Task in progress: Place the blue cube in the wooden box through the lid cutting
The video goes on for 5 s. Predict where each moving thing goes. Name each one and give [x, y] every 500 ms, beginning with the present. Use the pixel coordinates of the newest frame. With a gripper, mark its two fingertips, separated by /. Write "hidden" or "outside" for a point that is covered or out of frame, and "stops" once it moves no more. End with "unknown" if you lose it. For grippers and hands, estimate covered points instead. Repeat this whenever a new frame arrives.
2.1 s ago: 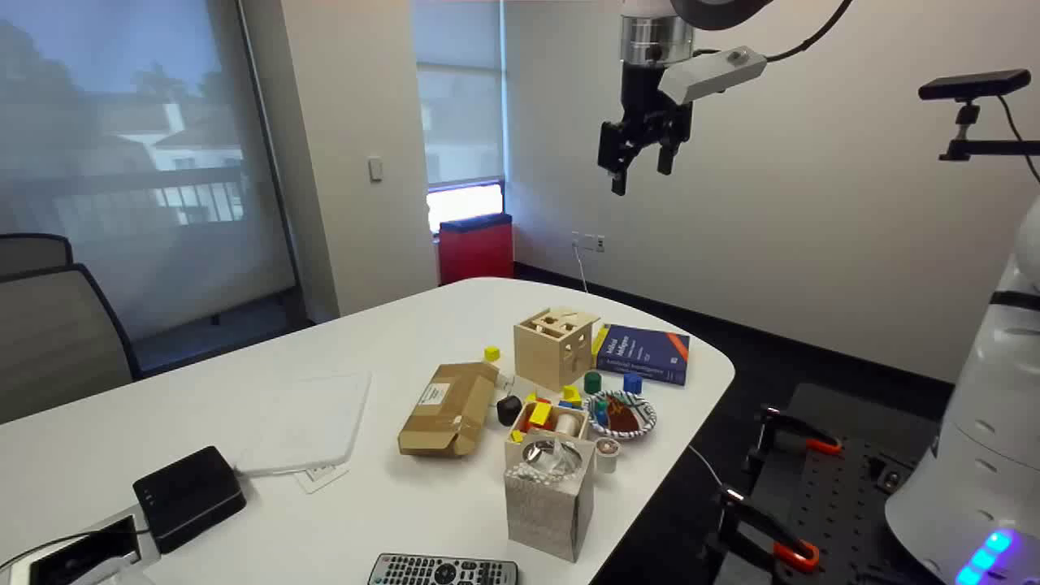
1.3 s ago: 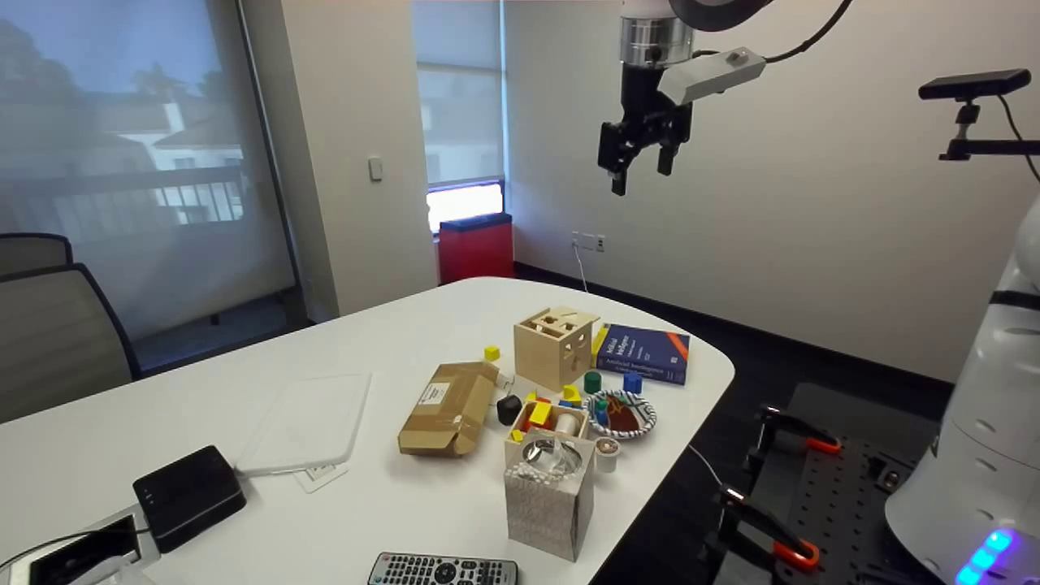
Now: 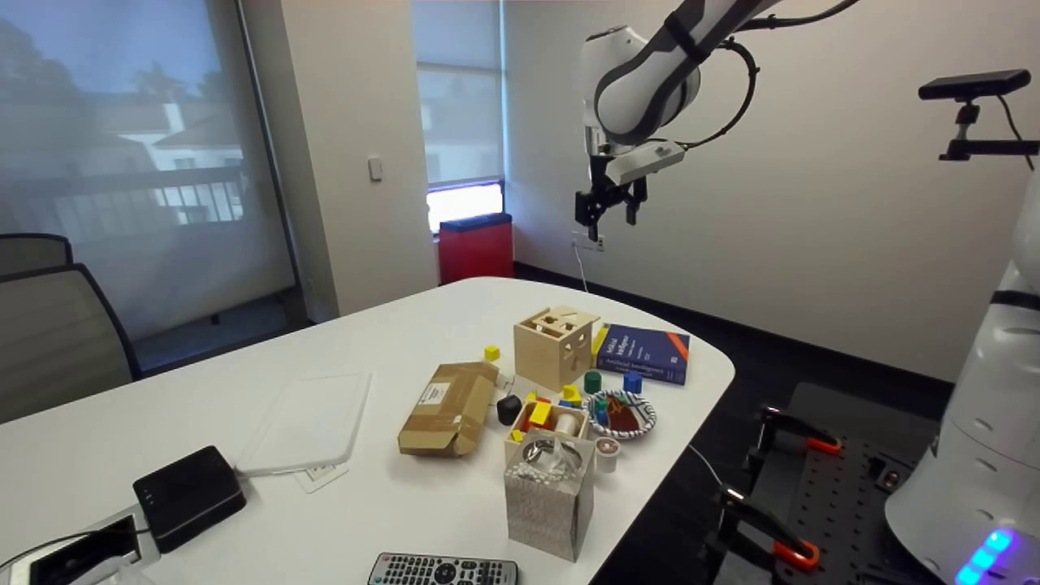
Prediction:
blue cube: [632, 384] [632, 384] [632, 384] [632, 384] [632, 384] [632, 384] [632, 384] [628, 366] [613, 334] [593, 299] [574, 288]
gripper: [628, 224]/[594, 239] [630, 280]/[600, 295] [625, 320]/[598, 334] [633, 343]/[605, 355] [646, 367]/[618, 378] [654, 377]/[625, 387] [645, 386]/[632, 390] [640, 379]/[628, 383] [624, 327]/[612, 332] [602, 288]/[591, 293] [582, 277]/[572, 282]

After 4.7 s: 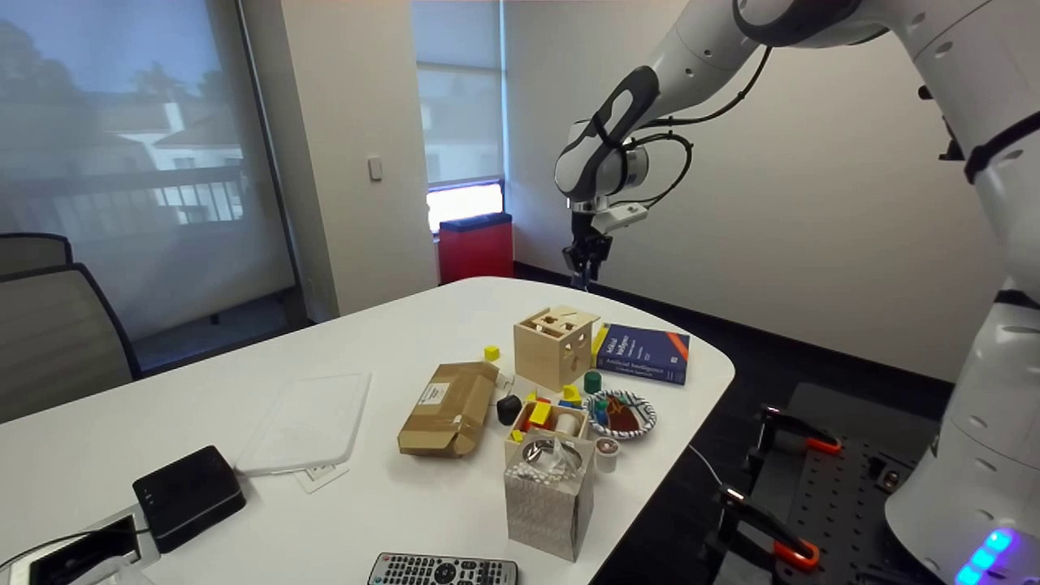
blue cube: [583, 283] [565, 292] [549, 301] [549, 307] stops
gripper: [593, 279]/[582, 284] [571, 283]/[562, 289] [561, 299]/[552, 305] [564, 303]/[556, 308] [560, 310]/[552, 315] stops

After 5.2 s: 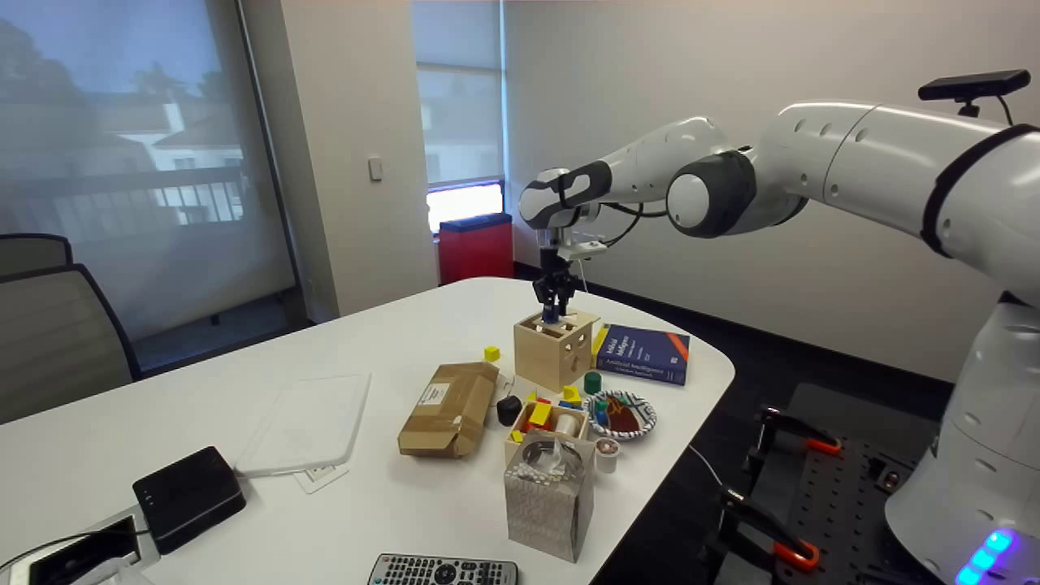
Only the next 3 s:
gripper: [561, 315]/[551, 318] [561, 316]/[551, 319] [562, 319]/[551, 322] [561, 323]/[549, 326] [567, 317]/[541, 323] [570, 309]/[542, 315] [577, 284]/[548, 292]

